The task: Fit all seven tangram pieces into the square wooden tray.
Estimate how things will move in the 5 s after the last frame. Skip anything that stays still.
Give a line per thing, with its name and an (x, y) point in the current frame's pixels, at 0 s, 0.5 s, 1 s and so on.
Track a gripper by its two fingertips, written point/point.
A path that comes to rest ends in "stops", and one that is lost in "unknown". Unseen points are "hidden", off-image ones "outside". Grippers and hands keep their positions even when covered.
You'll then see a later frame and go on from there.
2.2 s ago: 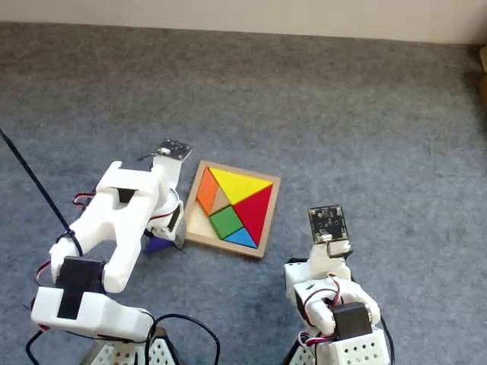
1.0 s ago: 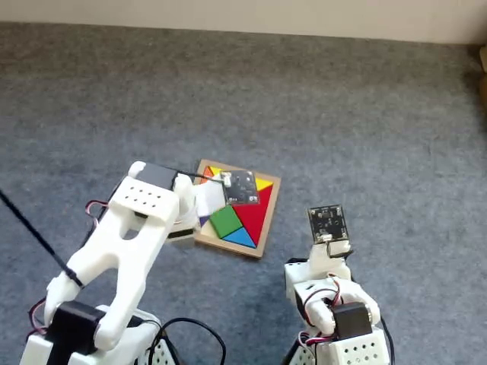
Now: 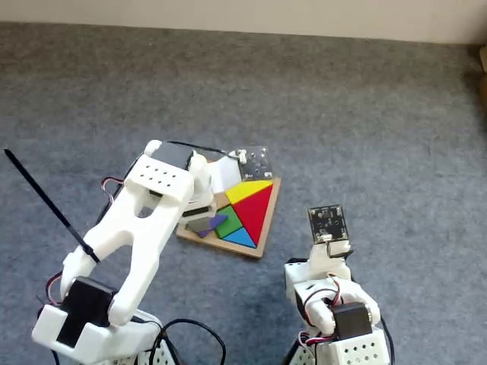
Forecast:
purple triangle tangram piece: (206, 223) (206, 223) (206, 223) (206, 223) (206, 223) (211, 226) (212, 226) (213, 225) (219, 223) (224, 224) (223, 223)
left gripper: (196, 212)/(199, 230) (188, 213)/(192, 223) (180, 217)/(186, 223) (173, 226)/(179, 231) (183, 222)/(189, 227) (191, 221)/(196, 226) (192, 224)/(198, 229) (194, 234)/(200, 239) (201, 227)/(207, 232) (210, 232)/(217, 237) (215, 233)/(223, 240)

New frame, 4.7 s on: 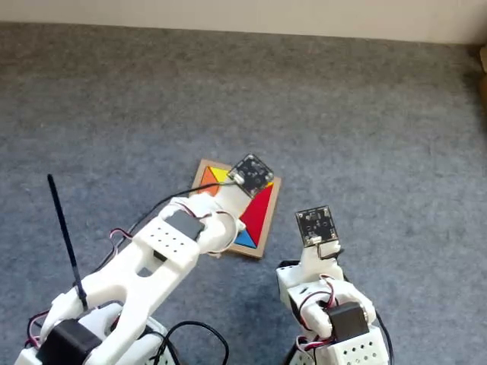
purple triangle tangram piece: (224, 224) (223, 223) (222, 223) (216, 222) (205, 221) (203, 220) stops
left gripper: (215, 237)/(222, 243) (215, 230)/(224, 237) (215, 222)/(226, 232) (209, 217)/(221, 231) (196, 215)/(206, 231) (189, 219)/(199, 233) (198, 221)/(208, 232) (206, 221)/(215, 229) (207, 221)/(215, 228) (203, 218)/(211, 225) (190, 205)/(200, 207)

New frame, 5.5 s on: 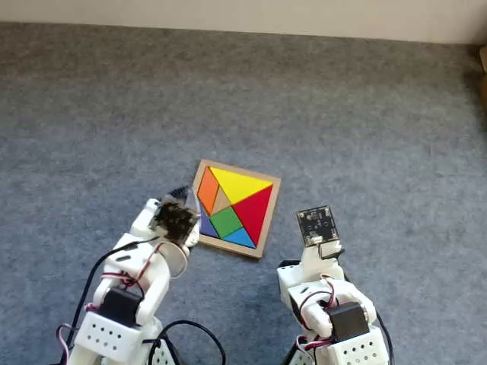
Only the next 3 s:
left gripper: (177, 192)/(188, 189) (152, 189)/(161, 186) (138, 203)/(146, 203) (139, 234)/(147, 236) (139, 243)/(147, 245) stops
right gripper: (312, 259)/(320, 257) (312, 259)/(320, 257) (312, 259)/(320, 257) (314, 258)/(322, 256) (322, 256)/(329, 254) (327, 255)/(335, 254) (327, 255)/(335, 254)

